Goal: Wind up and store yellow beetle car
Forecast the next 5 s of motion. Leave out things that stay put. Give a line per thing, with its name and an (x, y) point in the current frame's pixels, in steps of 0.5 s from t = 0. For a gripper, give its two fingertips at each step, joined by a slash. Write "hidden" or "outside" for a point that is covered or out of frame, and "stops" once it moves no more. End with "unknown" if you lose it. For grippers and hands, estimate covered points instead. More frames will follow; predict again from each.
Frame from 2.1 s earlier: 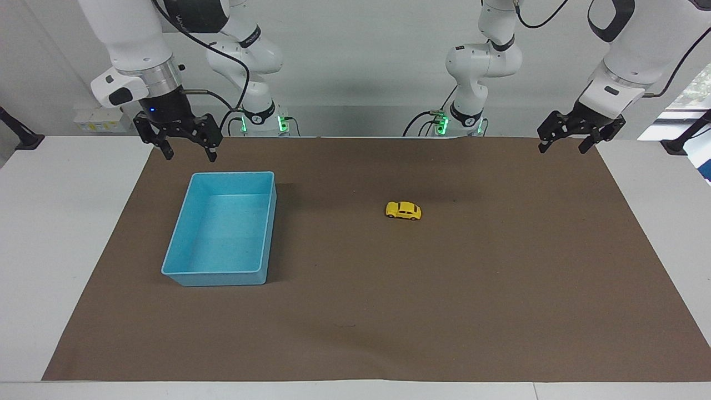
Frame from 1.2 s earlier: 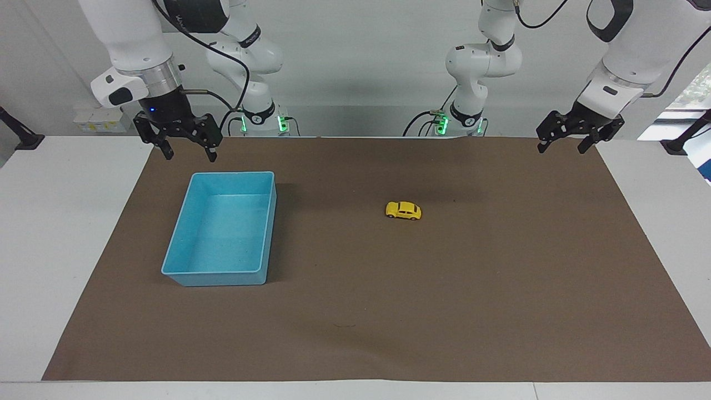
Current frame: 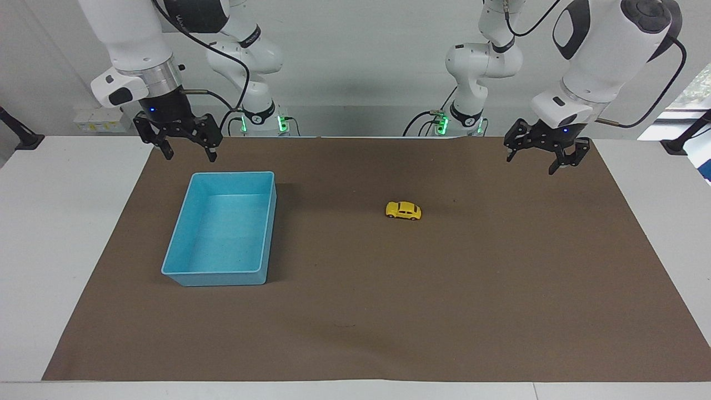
yellow beetle toy car: (403, 210) (403, 210) (403, 210) (403, 210) (403, 210) (403, 210) (401, 207) (400, 208) (408, 210) (423, 213) (445, 216)
robot's left gripper: (500, 165)/(535, 184) (483, 178)/(504, 205) (455, 190)/(466, 218) (417, 195)/(423, 220) (401, 192)/(405, 216) (398, 195)/(403, 217) (398, 202)/(400, 213) (397, 203)/(399, 214) (409, 206)/(412, 217) (428, 208)/(430, 220) (450, 212)/(453, 223)

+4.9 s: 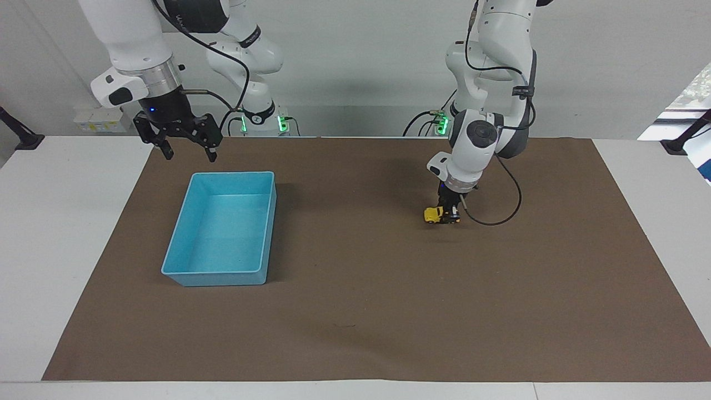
yellow beetle toy car: (442, 216) (462, 218) (470, 219) (433, 218) (296, 216) stops
robot's left gripper: (446, 211)/(449, 223) (466, 214)/(469, 226) (469, 212)/(474, 230) (477, 201)/(490, 228) (490, 197)/(518, 218) (526, 190)/(565, 201) (544, 170)/(584, 172) (557, 150)/(596, 150) stops
robot's right gripper: (172, 156)/(212, 159) (172, 156)/(212, 159) (172, 156)/(212, 159) (172, 156)/(212, 159) (172, 156)/(212, 159) (172, 156)/(212, 159) (175, 152)/(215, 154) (199, 155)/(241, 144) (233, 163)/(262, 140) (276, 194)/(292, 168) (288, 210)/(298, 184)

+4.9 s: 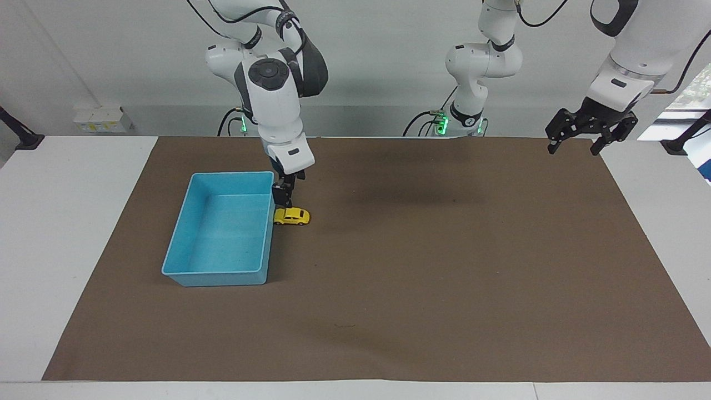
yellow beetle toy car: (291, 217) (291, 217) (291, 217) (291, 216) (292, 216) (297, 213) (292, 203) (264, 196) (229, 197) (228, 214) (230, 219)
robot's right gripper: (289, 208)/(300, 182) (288, 218)/(293, 193) (288, 220)/(292, 196) (289, 222)/(291, 201) (290, 219)/(291, 209) (294, 217)/(296, 206) (278, 203)/(281, 191) (237, 199)/(240, 187) (225, 206)/(227, 194) (225, 217)/(227, 206) (227, 223)/(229, 212)

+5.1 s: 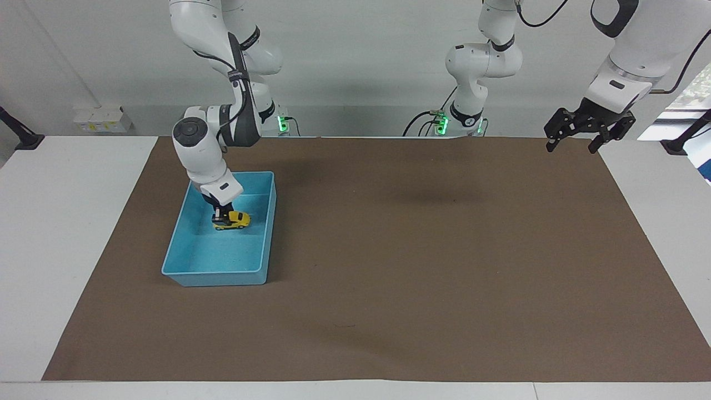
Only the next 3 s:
robot's right gripper: (228, 223)/(229, 213) (221, 230)/(226, 205) (212, 222)/(226, 194) (216, 203)/(244, 180) (194, 165)/(234, 158) (189, 154)/(228, 156) (182, 155)/(219, 158)

